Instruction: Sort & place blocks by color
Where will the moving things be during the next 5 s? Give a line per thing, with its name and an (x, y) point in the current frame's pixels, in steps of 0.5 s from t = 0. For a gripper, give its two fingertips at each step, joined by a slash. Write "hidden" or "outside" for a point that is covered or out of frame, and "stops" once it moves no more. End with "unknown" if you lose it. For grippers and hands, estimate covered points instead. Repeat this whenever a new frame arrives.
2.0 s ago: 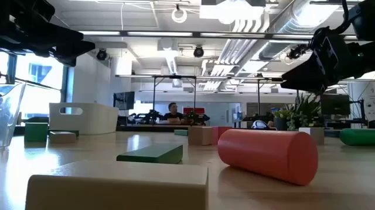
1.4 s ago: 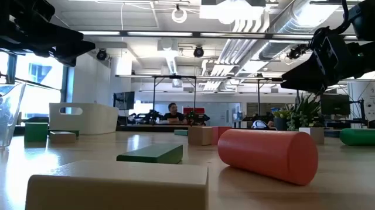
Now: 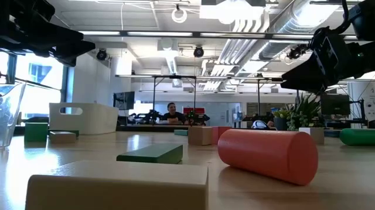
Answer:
robot's right gripper: (280, 79)/(279, 86) (280, 79)/(279, 86) (280, 78)/(279, 86) (280, 79)/(279, 86) (280, 79)/(279, 86) (280, 79)/(279, 86) (280, 78)/(279, 86) (280, 79)/(279, 86) (280, 79)/(279, 86) (280, 78)/(279, 86) (282, 56)/(278, 70)

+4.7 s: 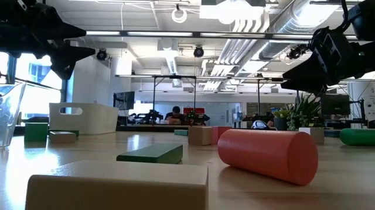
natural wood cube: (312, 136) (312, 136) (312, 136) (312, 136) (312, 136) (312, 136) (312, 136) (310, 134) (299, 117) (286, 66) (320, 44)
robot's left gripper: (97, 52)/(89, 37) (98, 53)/(92, 39) (98, 53)/(92, 39) (98, 52)/(92, 39) (98, 52)/(92, 40) (98, 52)/(92, 40) (99, 52)/(92, 40) (99, 52)/(92, 40) (99, 48)/(94, 38) (96, 35)/(93, 27) (102, 47)/(99, 42)
robot's right gripper: (281, 77)/(279, 86) (282, 30)/(276, 48) (278, 8)/(275, 28) (284, 46)/(295, 59) (294, 94)/(310, 99) (300, 115)/(317, 117) (303, 133)/(321, 131) (303, 141)/(316, 139) (292, 123)/(300, 122) (272, 64)/(279, 66) (325, 48)/(334, 49)

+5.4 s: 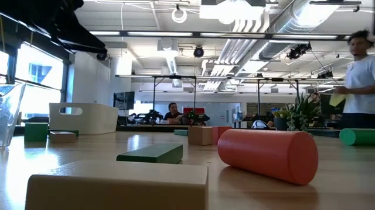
green cube: (36, 132) (36, 132) (36, 132) (36, 132) (36, 132) (36, 132) (36, 132) (36, 132) (37, 132) (38, 132) (47, 125)
robot's left gripper: (109, 52)/(108, 49) (112, 65)/(111, 64) (112, 67)/(110, 65) (104, 77)/(99, 75) (92, 96)/(89, 93) (80, 95)/(80, 92) (58, 109)/(59, 108) (48, 119)/(47, 120) (44, 127)/(42, 131) (46, 128)/(44, 130) (47, 126)/(44, 128)

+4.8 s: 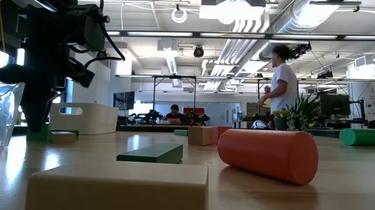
green cube: (38, 132) (60, 114) (79, 105) (97, 97) (116, 88) (108, 93) (100, 98) (93, 103) hidden hidden hidden
robot's left gripper: (46, 128)/(44, 130) (68, 112)/(66, 113) (114, 82)/(114, 82) (124, 79)/(127, 79) (112, 86)/(117, 85) (97, 88)/(102, 88) (91, 95)/(96, 95) (90, 98)/(96, 99) (88, 98)/(97, 99) (89, 98)/(97, 99) (99, 87)/(107, 87)
robot's right gripper: outside outside (314, 47)/(331, 51) (273, 61)/(281, 59) (239, 73)/(245, 75) (214, 68)/(224, 73) (209, 70)/(220, 77) (206, 83)/(215, 91) (205, 91)/(215, 97) (204, 97)/(215, 102) (207, 101)/(213, 105)

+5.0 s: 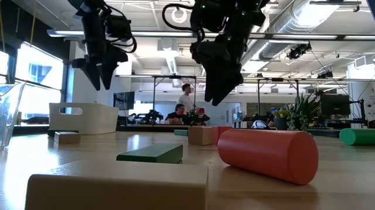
red cube: hidden hidden hidden hidden (204, 119) (180, 79) (162, 47) (154, 30) (151, 24) (149, 19) (148, 18)
robot's left gripper: (99, 87)/(107, 87) (103, 73)/(111, 70) (104, 71)/(113, 68) (105, 70)/(113, 68) (107, 70)/(113, 68) (129, 60)/(130, 54) (140, 50)/(138, 43) (142, 41)/(139, 31) (152, 24)/(148, 9) (153, 24)/(150, 9) (152, 23)/(150, 12)
robot's right gripper: (207, 101)/(213, 105) (211, 104)/(208, 107) (212, 127)/(209, 127) (212, 136)/(212, 135) (206, 119)/(207, 120) (177, 74)/(180, 78) (158, 41)/(162, 48) (152, 25)/(154, 34) (150, 22)/(152, 30) (146, 12)/(148, 21) (146, 12)/(148, 22)

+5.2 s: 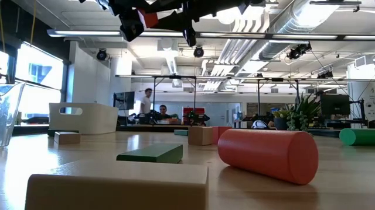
red cube: (148, 18) (142, 26) (112, 45) (73, 46) (7, 30) hidden hidden hidden hidden hidden hidden
robot's left gripper: (152, 22)/(150, 14) (148, 29)/(146, 21) (116, 50)/(114, 43) (82, 52)/(81, 46) (20, 39)/(20, 32) outside outside outside outside (62, 49)/(74, 41) (96, 58)/(105, 54)
robot's right gripper: (146, 12)/(148, 22) (147, 19)/(154, 36) (157, 39)/(166, 54) (174, 63)/(184, 73) (181, 72)/(191, 81) (181, 73)/(191, 81) (184, 76)/(194, 83) (187, 79)/(196, 85) (189, 80)/(199, 87) (190, 83)/(200, 90) (196, 93)/(208, 98)

